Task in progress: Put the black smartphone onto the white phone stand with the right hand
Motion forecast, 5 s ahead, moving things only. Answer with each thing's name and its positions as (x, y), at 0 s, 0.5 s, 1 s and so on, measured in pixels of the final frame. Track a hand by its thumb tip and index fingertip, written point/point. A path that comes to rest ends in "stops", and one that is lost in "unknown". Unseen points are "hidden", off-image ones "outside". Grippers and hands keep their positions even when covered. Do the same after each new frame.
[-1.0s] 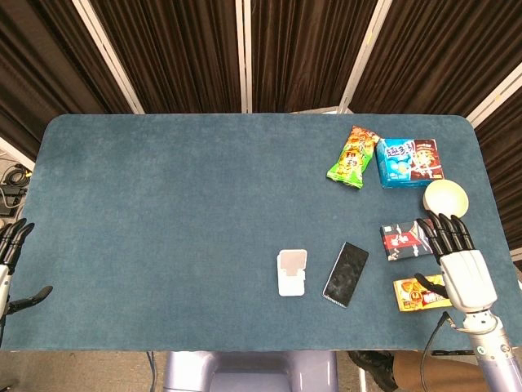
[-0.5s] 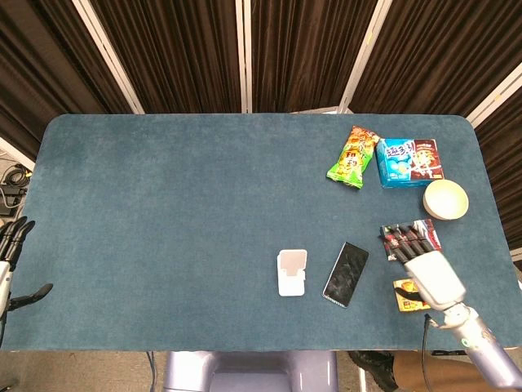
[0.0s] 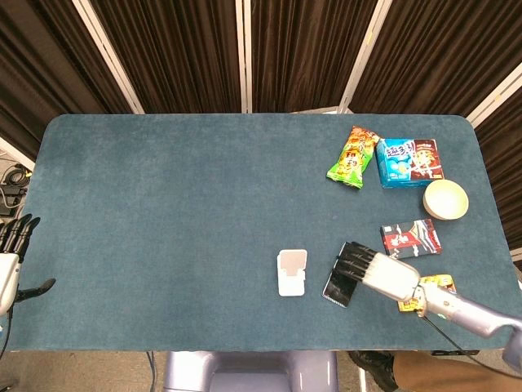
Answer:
black smartphone: (346, 274) (346, 274) (346, 274) (346, 274) (347, 275) (351, 258) (341, 241) (317, 240) (302, 246) (296, 251) (297, 254)
right hand: (359, 282)/(334, 269) (359, 278)/(320, 274) (359, 277)/(317, 274) (359, 275)/(320, 274) (359, 274)/(329, 276) (367, 257)/(332, 260) (361, 236)/(322, 242) (334, 236)/(299, 235) (319, 242)/(288, 238) (313, 247)/(282, 241) (313, 249)/(282, 244)

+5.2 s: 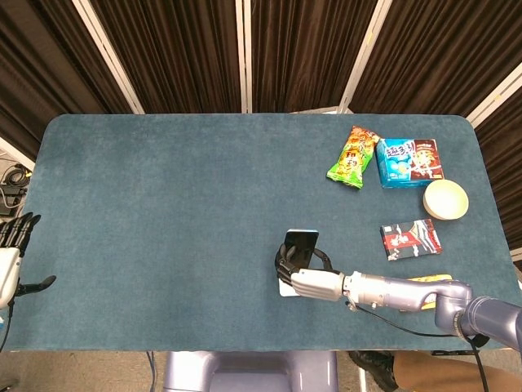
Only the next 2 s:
black smartphone: (298, 255) (298, 256) (287, 257) (290, 256) (293, 256)
right hand: (314, 250)/(283, 245) (315, 251)/(281, 247) (315, 256)/(268, 257) (321, 254)/(272, 255) (336, 216)/(315, 227)

